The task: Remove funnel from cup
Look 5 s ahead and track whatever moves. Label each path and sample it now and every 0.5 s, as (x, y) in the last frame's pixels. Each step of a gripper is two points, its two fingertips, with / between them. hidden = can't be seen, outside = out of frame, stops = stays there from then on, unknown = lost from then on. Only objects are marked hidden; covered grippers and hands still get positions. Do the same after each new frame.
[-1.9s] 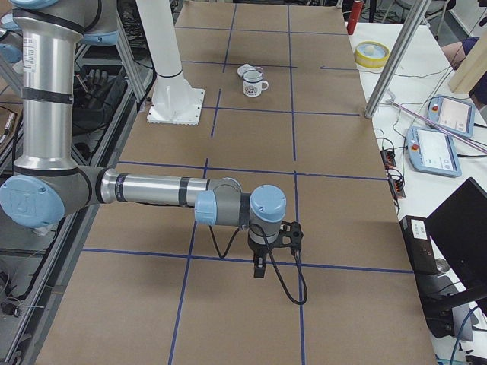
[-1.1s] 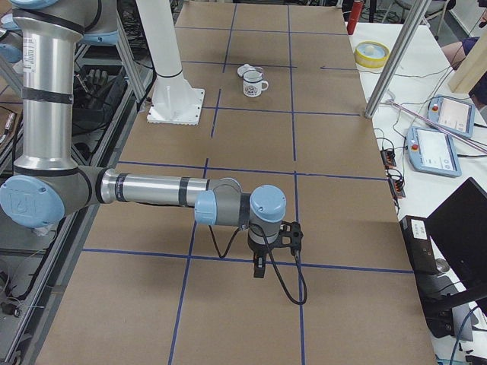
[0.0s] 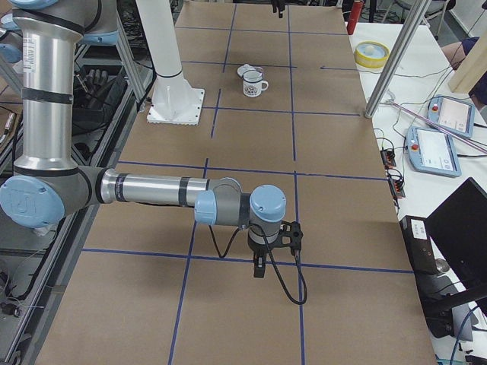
clear glass funnel: (254, 74) (254, 74) (254, 74) (254, 74) (253, 74) (252, 74) (254, 69) (268, 62) (286, 54) (301, 67) (306, 72)
robot's left gripper: (273, 15)/(278, 20) (267, 40)/(277, 44) (260, 61)/(272, 66) (259, 69)/(273, 75) (252, 77)/(264, 83) (255, 80)/(259, 82) (260, 76)/(260, 77) (273, 62)/(274, 63) (294, 54)/(295, 54) (307, 64)/(307, 64) (310, 69)/(310, 69)

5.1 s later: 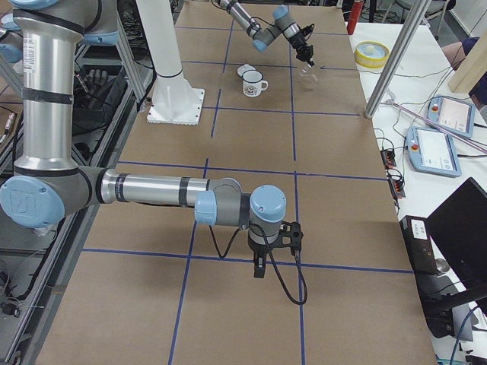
robot's left gripper: (311, 69)/(311, 69) (313, 73)/(313, 72) (309, 77)/(310, 76) (296, 74)/(305, 69) (276, 64)/(285, 64) (256, 58)/(265, 63) (244, 63)/(254, 70) (242, 64)/(251, 71) (238, 68)/(246, 74) stops

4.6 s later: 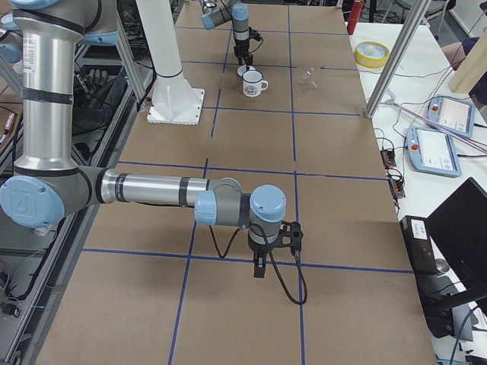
white cup lid: (246, 71) (249, 68) (252, 65) (254, 63) (254, 65) (254, 67) (254, 69) (253, 72) stops
robot's left gripper: (240, 68)/(246, 72) (240, 67)/(247, 72) (242, 68)/(246, 72) (251, 59)/(254, 61) (254, 53)/(259, 55) (252, 61)/(256, 64) (250, 67)/(255, 70) (249, 70)/(253, 73) stops

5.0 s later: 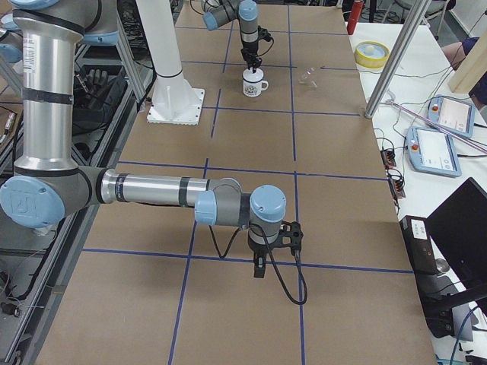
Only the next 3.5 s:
robot's left gripper: (249, 72)/(253, 75) (247, 68)/(256, 75) (255, 54)/(262, 62) (277, 21)/(279, 29) outside/(283, 0) outside outside outside

